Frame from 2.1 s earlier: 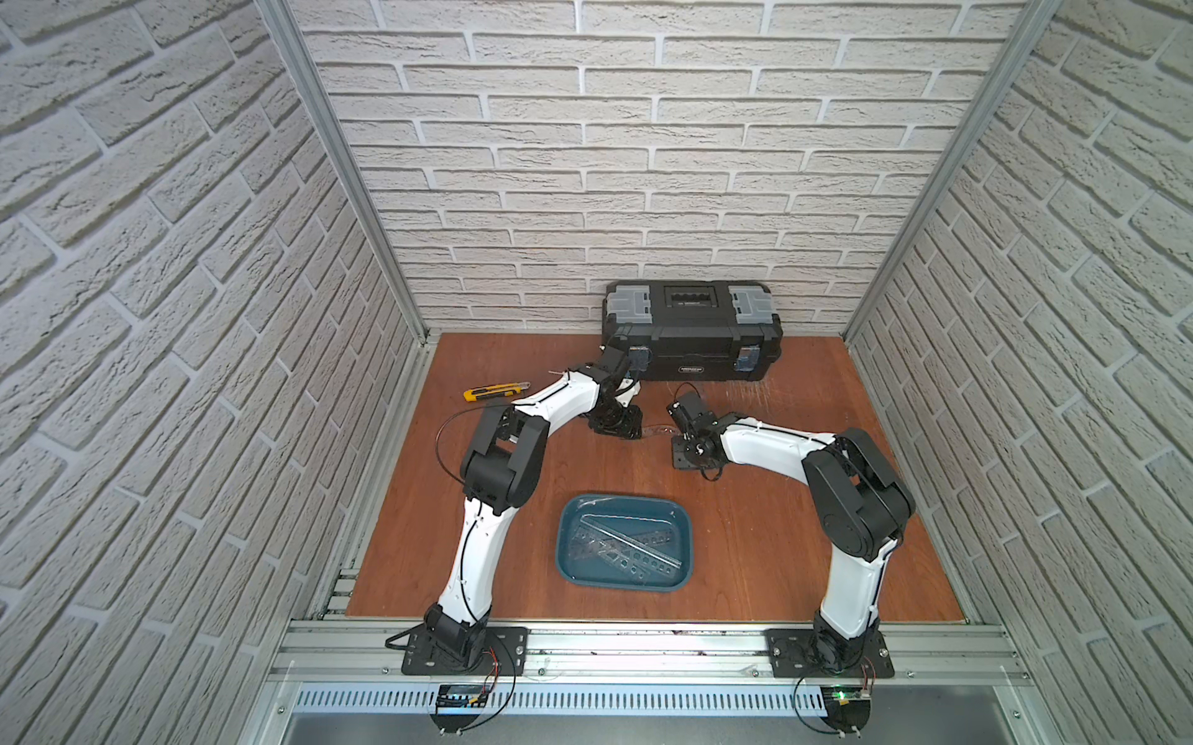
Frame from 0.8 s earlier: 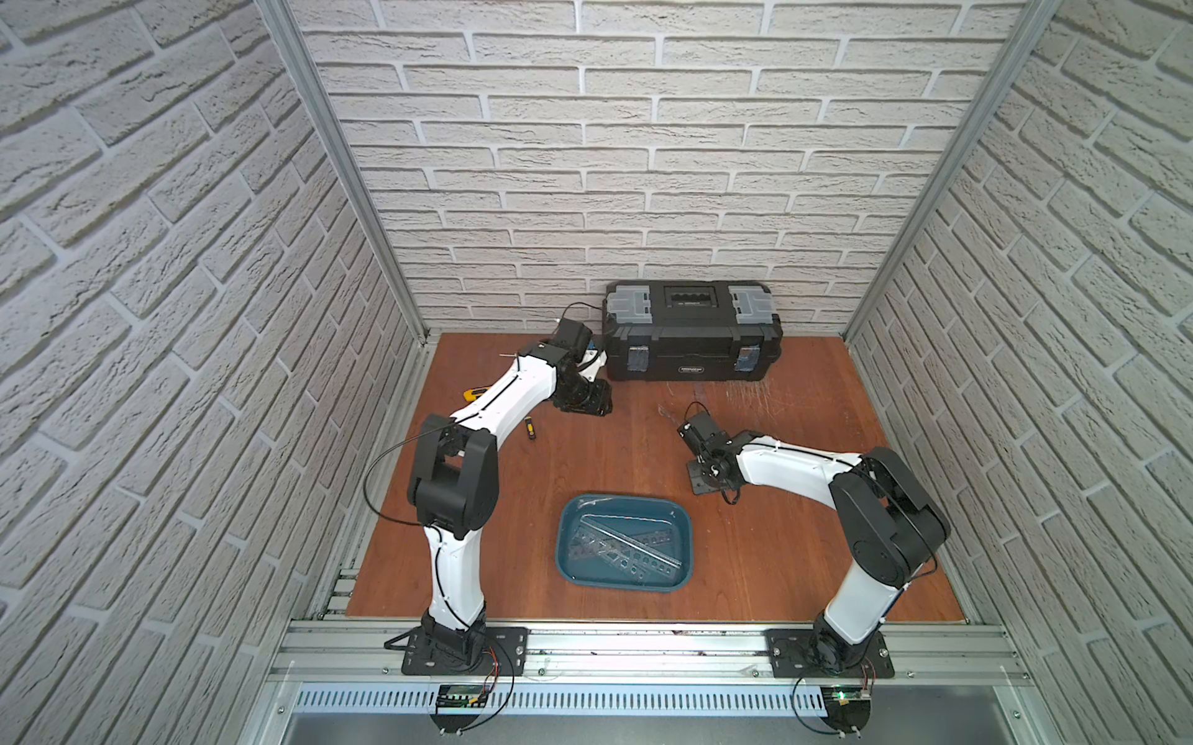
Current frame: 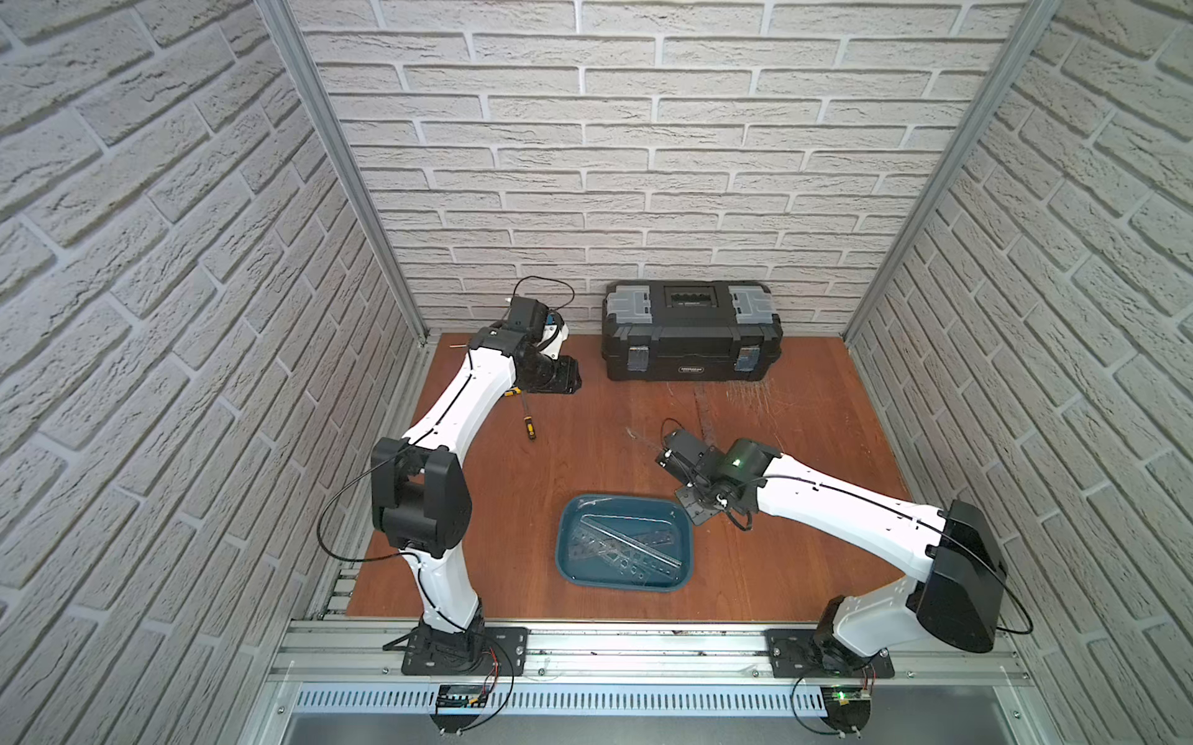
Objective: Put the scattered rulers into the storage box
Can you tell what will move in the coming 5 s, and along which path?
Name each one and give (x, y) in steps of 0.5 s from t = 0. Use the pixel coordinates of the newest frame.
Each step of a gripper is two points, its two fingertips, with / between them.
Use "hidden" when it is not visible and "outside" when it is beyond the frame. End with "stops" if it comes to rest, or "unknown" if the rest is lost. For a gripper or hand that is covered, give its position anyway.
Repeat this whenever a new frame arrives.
clear straight ruler: (654, 449) (622, 493) (616, 506) (637, 503) (684, 455) (709, 424) (708, 422) (699, 422) (662, 425) (663, 418) (672, 414)
left gripper: (576, 391)/(580, 382) (571, 405)/(575, 394) (570, 412)/(574, 401) (570, 413)/(574, 402) (574, 405)/(577, 393) (584, 413)/(589, 403) (590, 423)/(595, 413) stops
right gripper: (695, 521)/(686, 512) (674, 559)/(665, 549) (668, 570)/(657, 561) (671, 565)/(661, 555) (686, 497)/(680, 486) (695, 450)/(693, 440) (692, 445)/(690, 436) (681, 446)/(678, 436) (641, 449)/(637, 440) (646, 436)/(642, 427) (656, 430)/(653, 421)

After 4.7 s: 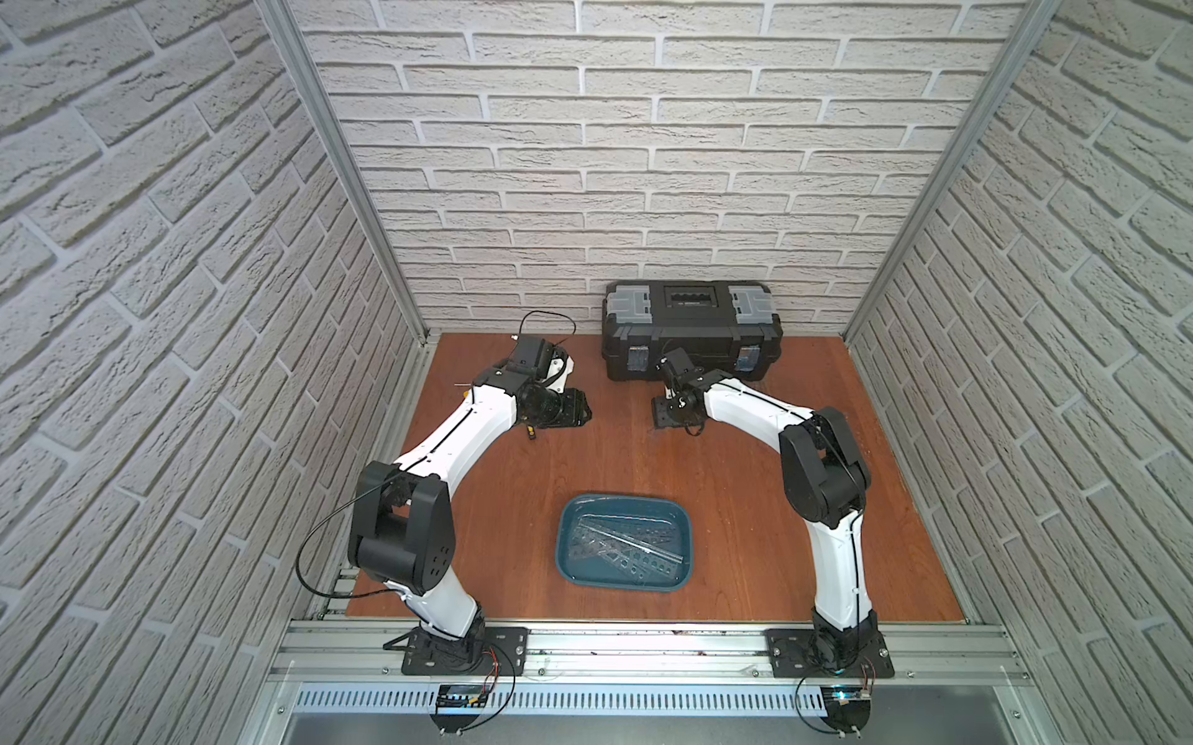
clear straight ruler: (673, 413) (672, 415) (671, 415) (670, 415) (669, 413) (669, 413) (668, 415) (649, 427) (617, 445) (604, 452) (614, 448)
left gripper: (585, 425)/(591, 415) (585, 426)/(591, 417) (585, 427)/(591, 418) (585, 428)/(591, 419) (585, 428)/(591, 419) (585, 428)/(591, 419) (584, 430)/(591, 419) (580, 433)/(586, 422) (574, 437)/(579, 426) (571, 438)/(576, 427) (575, 457)/(582, 449)
right gripper: (658, 428)/(654, 419) (655, 431)/(652, 422) (654, 431)/(651, 422) (654, 428)/(650, 419) (651, 423)/(647, 414) (651, 426)/(647, 417) (651, 428)/(647, 419) (630, 442)/(626, 432) (599, 448)/(592, 439) (593, 441)/(587, 432) (624, 426)/(618, 417)

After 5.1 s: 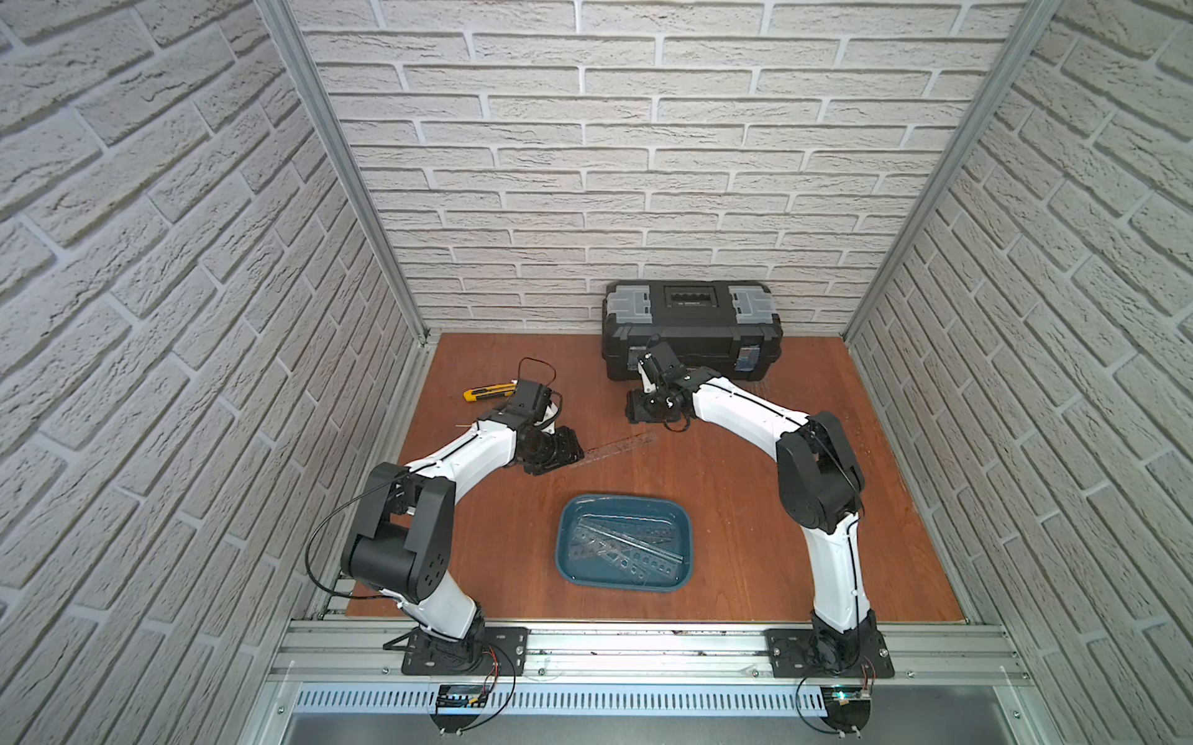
left gripper: (576, 462)/(583, 454) (580, 462)/(587, 454) (580, 466)/(587, 458) (584, 459)/(591, 452) (585, 454)/(593, 447) (585, 454)/(593, 447) (585, 454)/(593, 447) (587, 454)/(595, 447) (596, 461)/(603, 453) (601, 456)/(608, 446) (595, 445)/(601, 436)
right gripper: (632, 423)/(626, 413) (639, 430)/(634, 423) (641, 438)/(636, 430) (641, 440)/(635, 433) (639, 444)/(632, 437) (638, 449)/(632, 442) (641, 452)/(635, 445) (638, 459)/(631, 453) (632, 463)/(624, 456) (624, 468)/(615, 461) (629, 452)/(620, 444)

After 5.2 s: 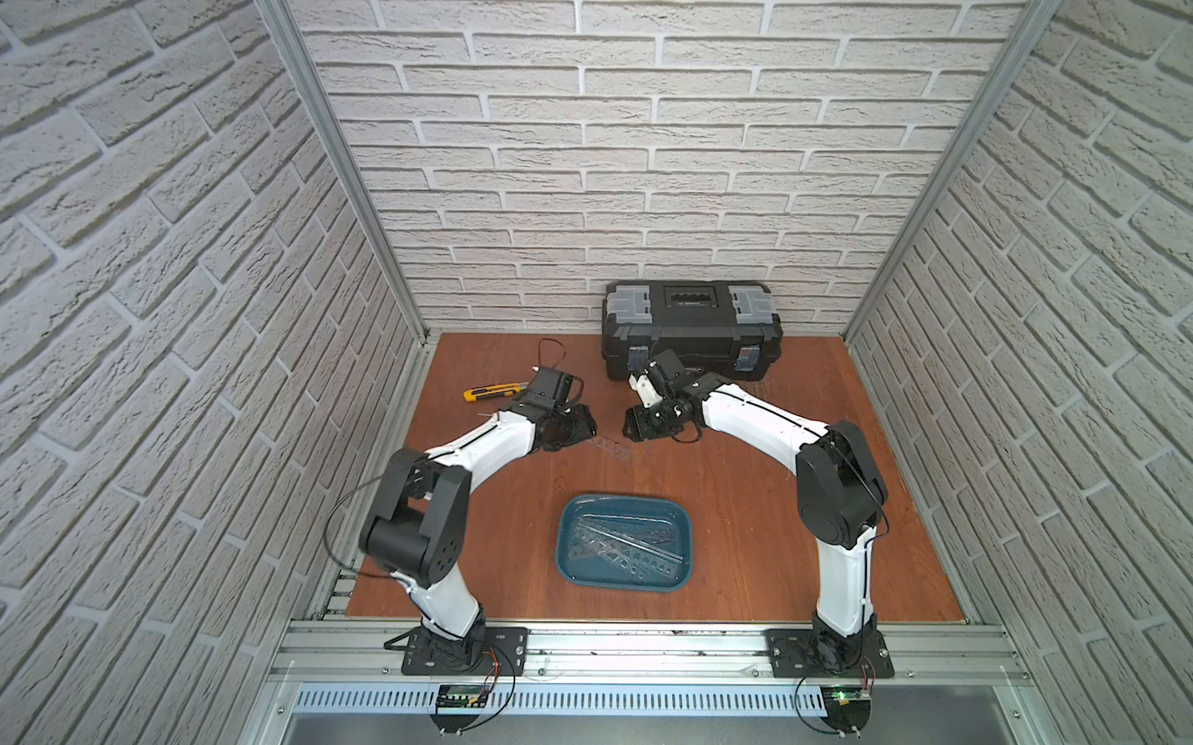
left gripper: (591, 440)/(596, 430) (533, 445)/(539, 436) (533, 448)/(539, 439) (533, 449)/(539, 440) (539, 437)/(545, 428) (551, 420)/(557, 410) (572, 409)/(577, 401) (592, 416)/(597, 408) (597, 422)/(602, 415) stops
right gripper: (632, 441)/(624, 434) (593, 453)/(582, 443) (591, 451)/(580, 442) (590, 452)/(578, 443) (599, 456)/(588, 447) (614, 461)/(603, 452) (623, 463)/(614, 454) (647, 478)/(639, 471) (648, 477)/(641, 470) (648, 474)/(641, 466) (646, 467)/(638, 460)

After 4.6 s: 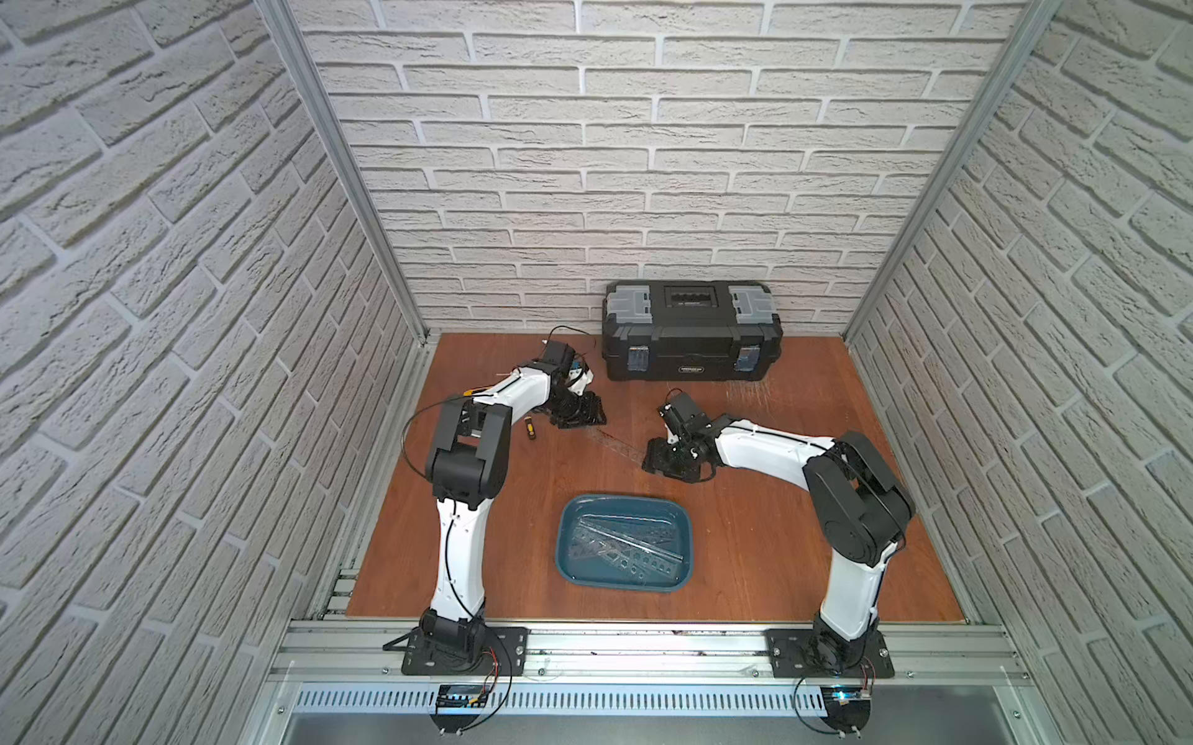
clear straight ruler: (623, 447) (624, 441) (621, 434) (621, 438) (616, 451) (608, 471) stops
left gripper: (600, 427)/(606, 419) (602, 428)/(608, 420) (604, 428)/(610, 421) (606, 432)/(612, 424) (605, 441)/(616, 435) (601, 458)/(620, 454) (611, 460)/(624, 458) (624, 453)/(636, 447) (631, 463)/(643, 454) stops
right gripper: (649, 473)/(641, 466) (645, 466)/(638, 459) (641, 460)/(634, 453) (639, 465)/(633, 456) (638, 466)/(633, 457) (640, 463)/(634, 453) (652, 464)/(645, 453) (678, 466)/(669, 454) (685, 466)/(678, 454) stops

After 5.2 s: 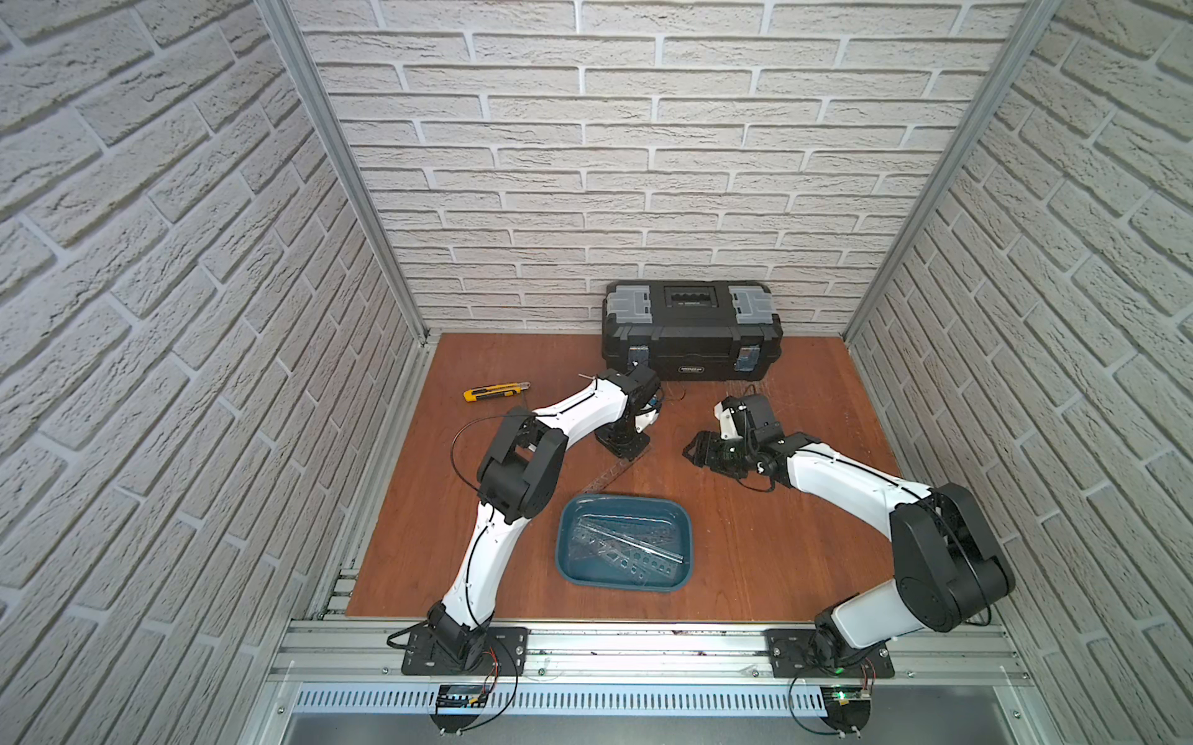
clear straight ruler: (608, 475) (619, 467) (617, 467) (613, 472) (611, 473) (611, 473) (624, 460) (637, 446) (648, 436) stops
left gripper: (632, 460)/(643, 451) (611, 454)/(623, 445) (578, 467)/(591, 464) (566, 467)/(579, 465) (563, 467)/(576, 466) (563, 467)/(576, 466) (570, 455)/(583, 452) (578, 442)/(589, 439) (585, 431)/(596, 427) (590, 425)/(602, 420) (603, 428)/(614, 422)
right gripper: (693, 464)/(684, 453) (658, 456)/(651, 447) (641, 454)/(636, 445) (612, 465)/(606, 455) (604, 467)/(598, 458) (604, 471)/(598, 462) (623, 458)/(616, 448) (641, 445)/(634, 434) (660, 432)/(652, 421) (679, 421)/(671, 413) (691, 425)/(683, 417)

